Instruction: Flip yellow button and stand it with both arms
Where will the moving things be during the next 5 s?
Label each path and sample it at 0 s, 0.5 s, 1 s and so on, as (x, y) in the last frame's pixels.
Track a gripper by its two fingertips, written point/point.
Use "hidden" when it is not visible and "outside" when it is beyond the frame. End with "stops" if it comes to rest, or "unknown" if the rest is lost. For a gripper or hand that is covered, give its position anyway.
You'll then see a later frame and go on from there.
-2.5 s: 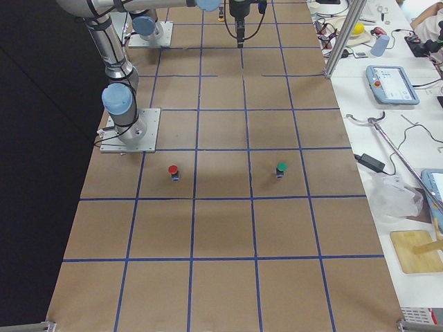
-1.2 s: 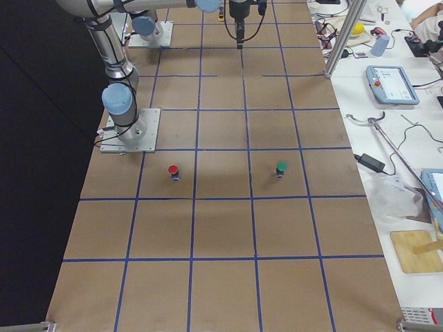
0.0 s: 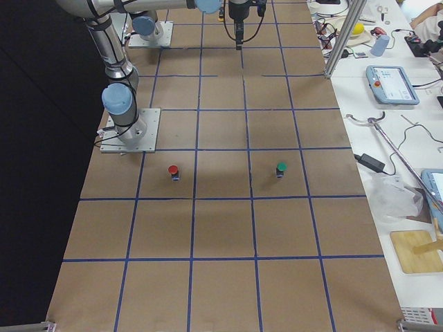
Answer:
robot's left gripper: outside outside outside outside (222, 4)/(227, 11) (220, 9)/(225, 16) (220, 11)/(222, 15) (218, 10)/(221, 14) (219, 11)/(221, 14) (224, 10)/(226, 13) (230, 10)/(234, 10)

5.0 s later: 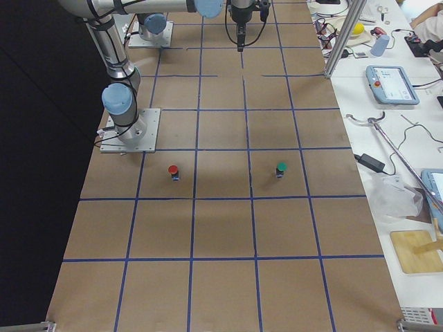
robot's left gripper: (230, 10)/(233, 11) (235, 10)/(240, 8) (237, 7)/(244, 2) (235, 3)/outside (230, 5)/outside (230, 4)/outside (229, 4)/outside (229, 3)/outside (229, 3)/outside (229, 3)/outside (225, 3)/outside
robot's right gripper: (241, 35)/(240, 51) (234, 35)/(228, 54) (230, 27)/(219, 46) (238, 20)/(228, 41) (248, 4)/(239, 25) (248, 4)/(240, 24) (244, 1)/(238, 21) outside/(236, 16) outside/(233, 10) outside/(234, 7) outside/(233, 4)

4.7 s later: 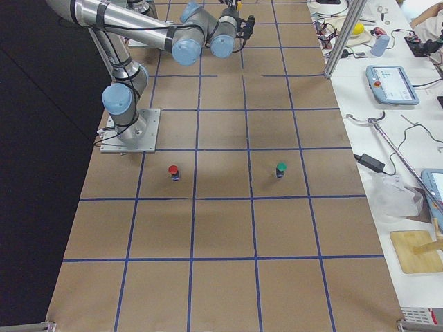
yellow push button: (237, 6) hidden hidden hidden hidden hidden (235, 160) (230, 166) (228, 168) stops
robot's left gripper: (228, 3)/outside (223, 3)/outside (230, 12)/(245, 5) (231, 5)/(240, 8) outside outside outside outside outside stops
robot's right gripper: outside/(234, 6) outside/(233, 4) (242, 17)/(240, 25) (245, 64)/(245, 72) (249, 105)/(251, 112) (247, 141)/(251, 147) (231, 158)/(237, 163) (227, 165)/(232, 170) (224, 165)/(233, 174) (229, 158)/(244, 171) (244, 116)/(262, 127)

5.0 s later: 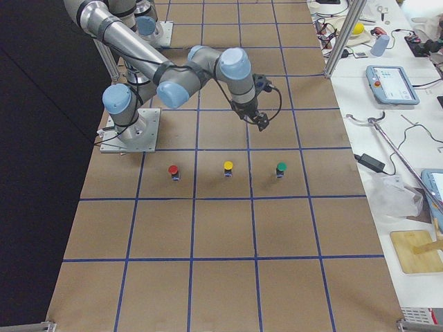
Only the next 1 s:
robot's right gripper: (244, 119)/(261, 131) (249, 68)/(265, 79) (244, 45)/(254, 57)

